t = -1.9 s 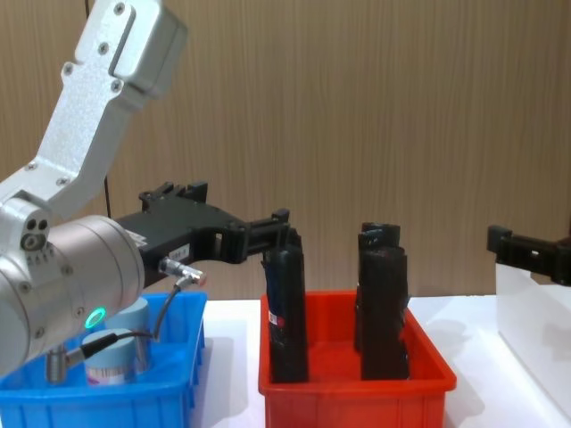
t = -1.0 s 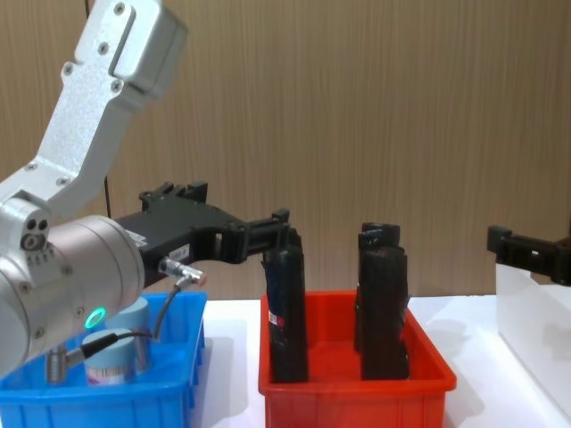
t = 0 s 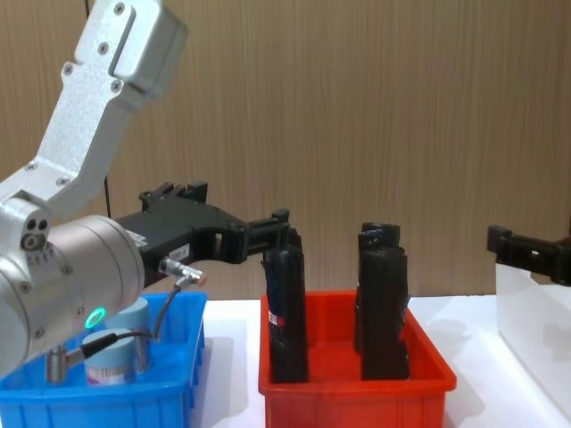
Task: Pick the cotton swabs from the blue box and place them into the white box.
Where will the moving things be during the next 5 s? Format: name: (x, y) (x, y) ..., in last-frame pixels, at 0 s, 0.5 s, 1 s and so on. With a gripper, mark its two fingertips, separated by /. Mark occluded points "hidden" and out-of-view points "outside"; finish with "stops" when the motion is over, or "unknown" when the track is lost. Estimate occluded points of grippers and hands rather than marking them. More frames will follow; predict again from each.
cotton swab jar with blue lid: (111, 369) (111, 369) (111, 369) (111, 369) (111, 369) (111, 369) (111, 369) (113, 369) (118, 369) (114, 353) (130, 286)
left gripper: (201, 193)/(283, 223) (175, 198)/(258, 221) (148, 208)/(230, 224) (114, 240)/(196, 248) (103, 268)/(182, 272) (96, 288)/(172, 291) (88, 307)/(161, 310) (87, 324)/(154, 325) (95, 334)/(151, 336) (93, 320)/(146, 322) (111, 251)/(163, 256)

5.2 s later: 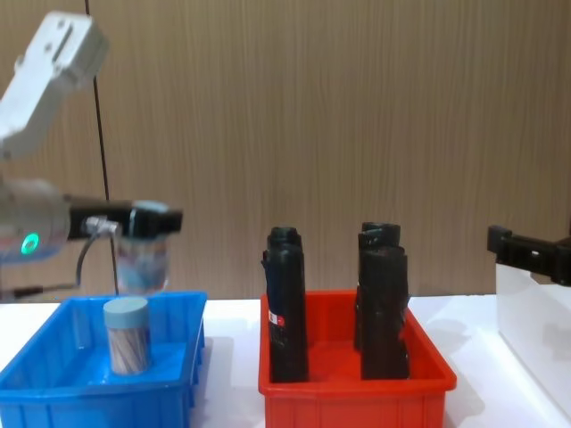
cotton swab jar with blue lid: (143, 249) (211, 185) (295, 160) (364, 161) (384, 161) (395, 161) (398, 161) (399, 161) (398, 161) (394, 162) (394, 166)
left gripper: (125, 214)/(177, 220) (193, 147)/(241, 153) (278, 119)/(322, 119) (344, 112)/(392, 113) (362, 110)/(412, 112) (373, 109)/(423, 111) (376, 109)/(427, 111) stops
right gripper: (494, 239)/(569, 223) (494, 239)/(569, 223) (494, 239)/(569, 223) (494, 239)/(569, 223) (471, 240)/(550, 221) (434, 233)/(509, 209) (403, 215)/(473, 189) (387, 200)/(456, 174) (376, 192)/(440, 167) (370, 184)/(421, 165) (371, 184)/(414, 168)

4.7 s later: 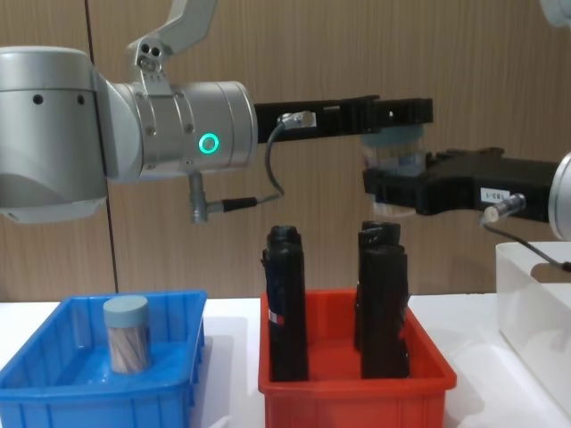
cotton swab jar with blue lid: (393, 163) (395, 168) (398, 173) (425, 188) (495, 211) (560, 229) hidden hidden hidden hidden hidden
left gripper: (377, 109)/(427, 111) (374, 109)/(431, 111) (372, 109)/(434, 111) (371, 109)/(436, 111) (371, 109)/(436, 111) (371, 109)/(436, 111) (371, 109)/(436, 111) (371, 109)/(436, 111) (368, 113)/(433, 115) (335, 132)/(402, 140) (283, 161)/(355, 178)
right gripper: (369, 181)/(412, 165) (372, 186)/(415, 170) (374, 191)/(418, 176) (401, 204)/(445, 190) (470, 227)/(516, 214) (552, 235)/(564, 225) outside outside outside outside outside

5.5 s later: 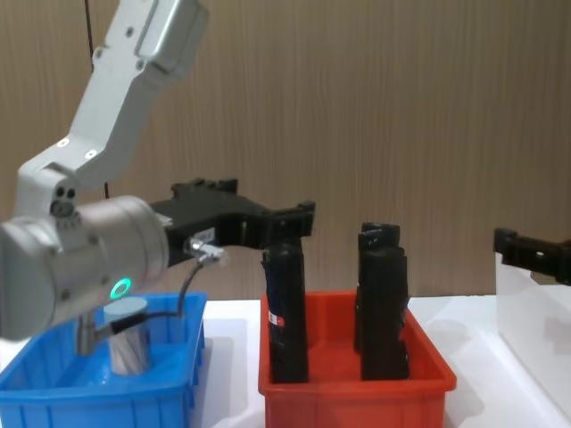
left gripper: (231, 190)/(309, 216) (206, 193)/(287, 222) (201, 193)/(283, 223) stops
right gripper: (500, 242)/(569, 226) (494, 239)/(569, 223) (493, 239)/(569, 223) (476, 246)/(550, 229) (454, 254)/(523, 236) (423, 266)/(483, 246) (399, 273)/(453, 255) (381, 274)/(432, 257) (371, 271)/(419, 255) (364, 269)/(409, 254) (359, 267)/(400, 254)

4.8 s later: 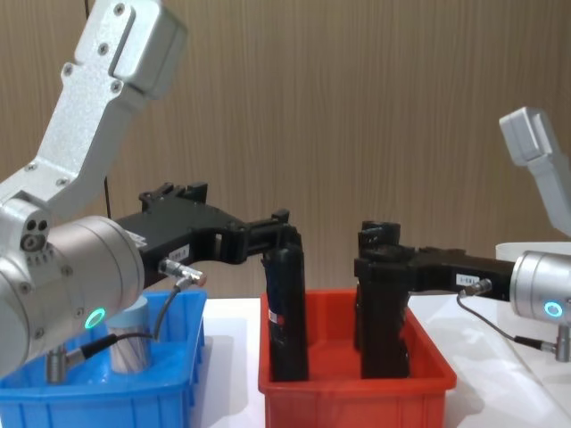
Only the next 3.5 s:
black trash bag roll: (385, 325) (381, 318) (387, 272) (436, 217) (508, 169) (551, 141) hidden hidden
right gripper: (360, 267)/(404, 255) (359, 256)/(395, 246) (369, 211)/(404, 203) (418, 156)/(455, 149) (487, 109)/(527, 100) (528, 81)/(569, 71) outside outside

